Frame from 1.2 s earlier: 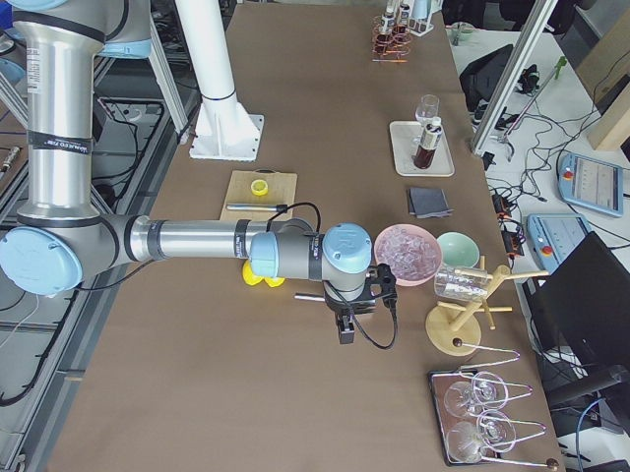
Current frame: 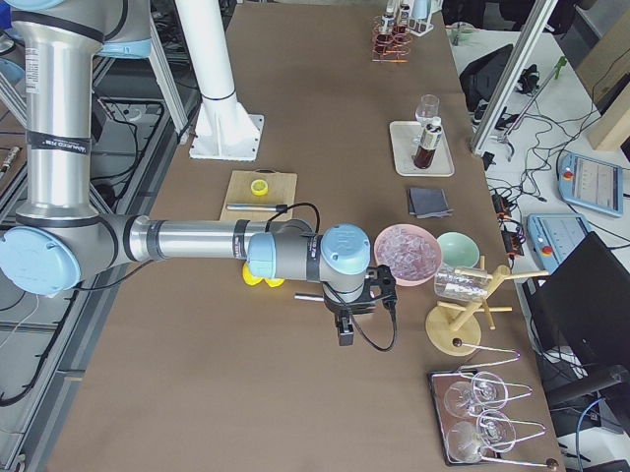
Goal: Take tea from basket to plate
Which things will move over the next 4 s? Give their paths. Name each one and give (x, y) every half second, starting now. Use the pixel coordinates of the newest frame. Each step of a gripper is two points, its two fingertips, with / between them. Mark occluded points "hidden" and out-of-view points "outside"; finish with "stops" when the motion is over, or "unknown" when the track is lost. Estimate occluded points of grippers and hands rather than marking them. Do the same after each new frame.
robot's left gripper: outside outside outside outside outside outside outside/(357, 2) stops

